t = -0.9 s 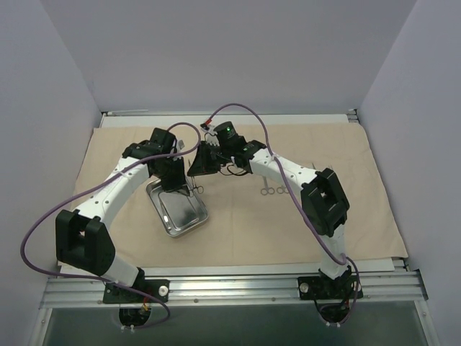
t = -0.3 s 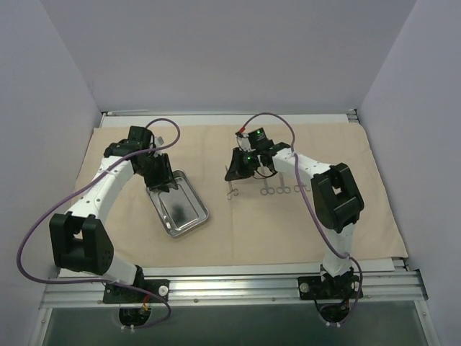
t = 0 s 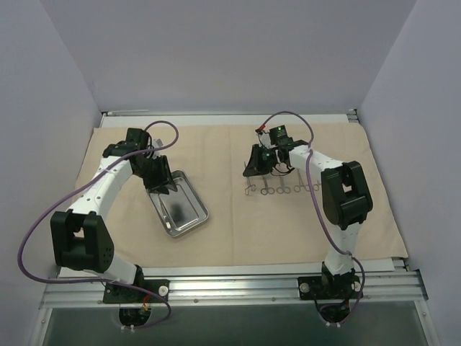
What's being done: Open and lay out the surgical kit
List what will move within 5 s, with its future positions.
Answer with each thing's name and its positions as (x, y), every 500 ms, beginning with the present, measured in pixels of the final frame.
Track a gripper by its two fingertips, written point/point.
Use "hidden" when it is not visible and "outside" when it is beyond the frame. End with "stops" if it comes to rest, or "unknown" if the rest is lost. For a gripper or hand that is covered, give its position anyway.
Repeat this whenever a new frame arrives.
slim steel tweezers: (164, 213) (164, 213) (164, 213) (164, 213) (164, 213) (164, 213) (165, 213) (173, 205) (188, 188) (196, 183) (197, 182)
robot's left gripper: (169, 192)/(176, 189) (171, 193)/(178, 191) (172, 192)/(178, 189) (169, 193)/(176, 191) (161, 196)/(169, 194) (160, 204)/(168, 202) (160, 208)/(166, 207) (167, 201)/(167, 201) (187, 172)/(187, 172) (194, 170)/(194, 170) (194, 170)/(194, 170)
robot's right gripper: (244, 175)/(246, 175) (248, 178)/(249, 179) (249, 177)/(252, 178) (250, 174)/(256, 175) (254, 171)/(260, 172) (248, 164)/(254, 164) (246, 172)/(252, 171) (244, 170)/(250, 169) (207, 175)/(216, 170) (195, 179)/(204, 174) (193, 182)/(201, 178)

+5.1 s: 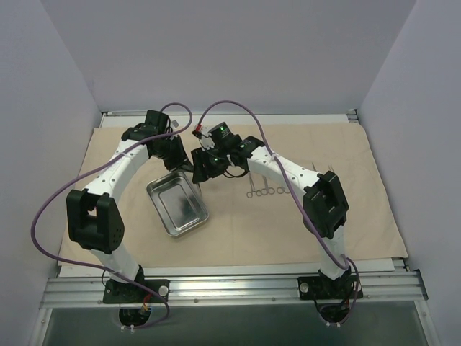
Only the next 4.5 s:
slim steel tweezers: (197, 182) (202, 182) (290, 160) (323, 161) (343, 164) (340, 174) stops
robot's left gripper: (194, 170)/(194, 170) (191, 170)/(196, 167) (158, 174)/(177, 166) (157, 172)/(176, 166) (159, 175)/(178, 169) (157, 176)/(176, 169) (157, 177)/(175, 170) (157, 177)/(175, 170) (157, 175)/(175, 168) (162, 188)/(179, 179)
robot's right gripper: (193, 182)/(201, 178) (197, 179)/(199, 178) (274, 161)/(276, 161) (315, 154)/(318, 154) (343, 161)/(345, 160) (338, 170)/(341, 169) (339, 172)/(342, 171) (338, 174)/(343, 173) (338, 171)/(347, 170) (326, 150)/(355, 155)

